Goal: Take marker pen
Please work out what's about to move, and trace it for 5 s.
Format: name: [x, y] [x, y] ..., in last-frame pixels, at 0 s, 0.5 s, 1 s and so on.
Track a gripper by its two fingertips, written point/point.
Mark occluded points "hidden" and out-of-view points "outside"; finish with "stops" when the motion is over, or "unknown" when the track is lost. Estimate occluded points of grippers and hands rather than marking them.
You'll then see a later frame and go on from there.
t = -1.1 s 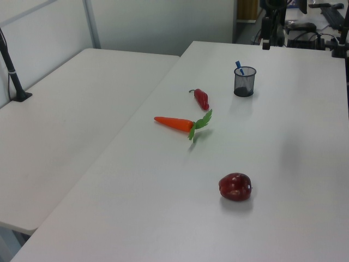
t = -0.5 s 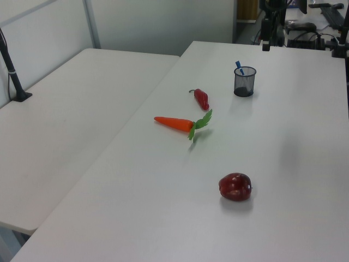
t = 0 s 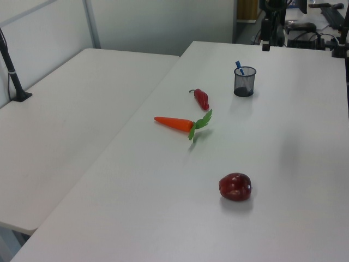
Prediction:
blue and white marker pen: [243, 77] [243, 77] [243, 77] [243, 77] [243, 77] [243, 77] [243, 77] [244, 75] [244, 66] [245, 60] [244, 60]
gripper: [272, 38]/[265, 50] [272, 37]/[266, 49] [279, 29]/[274, 40] [269, 34]/[261, 44] [255, 46]/[247, 56] [245, 57]/[239, 65] [239, 63]/[236, 67] [237, 63]/[235, 65] [236, 53]/[234, 55] [242, 29]/[240, 30] [237, 41]/[235, 43]

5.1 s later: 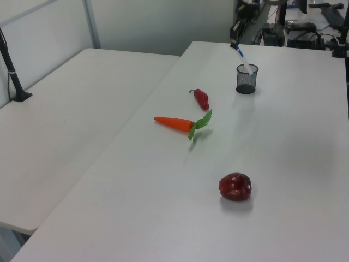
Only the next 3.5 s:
blue and white marker pen: [244, 60] [251, 90] [256, 118] [253, 127] [249, 136] [248, 139] stops
gripper: [235, 47]/[233, 48] [237, 78]/[236, 80] [240, 107]/[239, 109] [237, 118]/[236, 120] [238, 113]/[234, 121] [236, 102]/[229, 115] [253, 70]/[246, 82] [274, 40]/[267, 50]

